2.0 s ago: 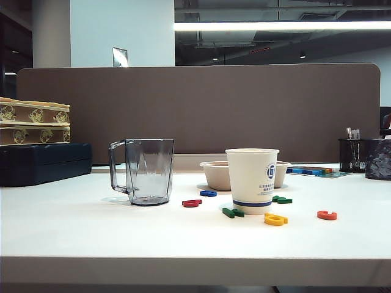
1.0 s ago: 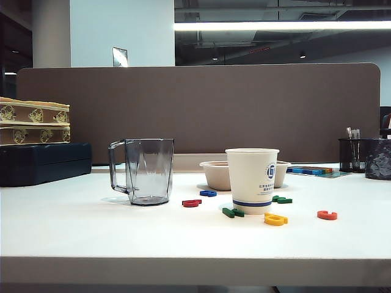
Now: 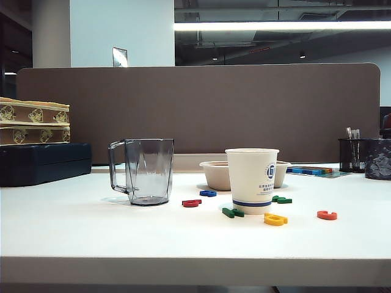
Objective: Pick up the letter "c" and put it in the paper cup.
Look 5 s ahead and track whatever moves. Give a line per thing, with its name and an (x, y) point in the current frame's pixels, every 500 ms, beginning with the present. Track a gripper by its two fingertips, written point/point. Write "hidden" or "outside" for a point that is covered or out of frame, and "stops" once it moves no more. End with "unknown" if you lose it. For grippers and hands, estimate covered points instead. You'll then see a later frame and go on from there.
robot's left gripper: outside (26, 3)/(31, 2) (40, 47)/(46, 46) (60, 90)/(65, 90) (73, 114)/(78, 114) (75, 112)/(80, 113) stops
robot's right gripper: outside outside (390, 104)/outside (353, 133)/(368, 132) (343, 165)/(358, 166) (345, 195)/(360, 194) (336, 200)/(353, 199) (326, 218)/(341, 214) (327, 224)/(343, 219) (313, 222)/(328, 218) (315, 222)/(331, 217)

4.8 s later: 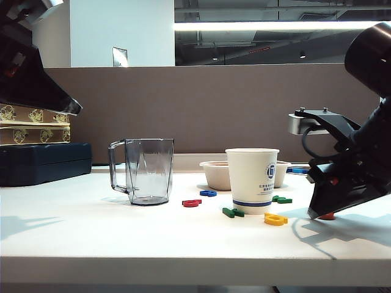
orange-red letter c: (327, 215) (332, 215) (334, 215) (336, 215) stops
robot's left gripper: (76, 111)/(80, 111) (76, 111)/(80, 111) (76, 111)/(80, 111) (76, 111)/(80, 111) (76, 111)/(80, 111) (76, 111)/(80, 111) (76, 111)/(80, 111) (109, 106)/(113, 106) (146, 117)/(149, 117) (223, 133)/(229, 134) (270, 131)/(281, 131)
robot's right gripper: (313, 222)/(329, 218) (319, 221)/(335, 217) (322, 221)/(334, 217) (321, 218)/(333, 214) (323, 216)/(335, 212) (316, 190)/(328, 187) (303, 148)/(316, 147) (327, 170)/(343, 166) (354, 137)/(372, 134) outside outside

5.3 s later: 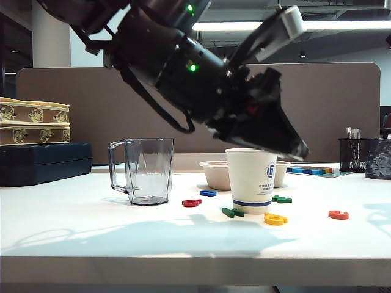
white paper cup: (252, 181) (252, 181) (252, 181) (252, 181) (250, 180) (246, 179) stops
robot's left gripper: (295, 153)/(307, 155) (328, 158)/(344, 157) (346, 152)/(365, 150) (340, 202)/(374, 205) (345, 203)/(378, 207) (319, 205)/(349, 210) (329, 213)/(361, 216) (325, 212)/(356, 215) (334, 213)/(365, 215) (335, 214)/(365, 216) (342, 215)/(359, 217)

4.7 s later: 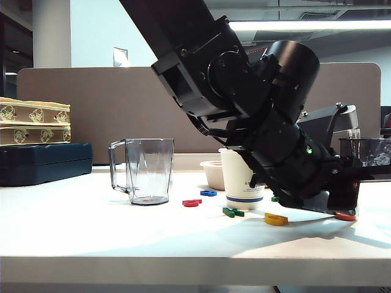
orange-red letter c: (346, 216) (346, 210) (347, 198) (343, 156) (313, 135) (286, 130) (267, 130) (256, 131) (248, 135) hidden hidden
robot's left gripper: (342, 215)/(359, 216) (342, 215)/(359, 216) (345, 192)/(361, 192) (340, 153)/(356, 154) (308, 130)/(321, 130) (288, 125)/(299, 127) (271, 120)/(281, 122) (258, 127)/(268, 129) (248, 133)/(258, 135) (245, 136)/(257, 139) (241, 122)/(253, 125)

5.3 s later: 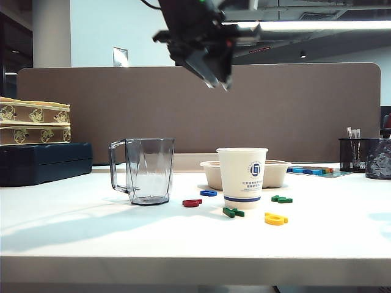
robot's left gripper: (219, 86)/(231, 88) (182, 45)/(192, 46) outside outside outside (38, 46)/(50, 49) (51, 39)/(57, 40) (49, 80)/(55, 81) (49, 111)/(50, 111) (18, 125)/(19, 125) (9, 139)/(10, 139)

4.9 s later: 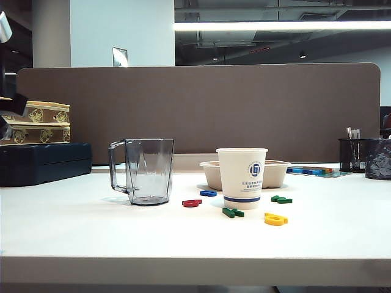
robot's left gripper: (13, 132)/(14, 132) (1, 150)/(2, 150) outside outside outside outside outside outside outside outside outside

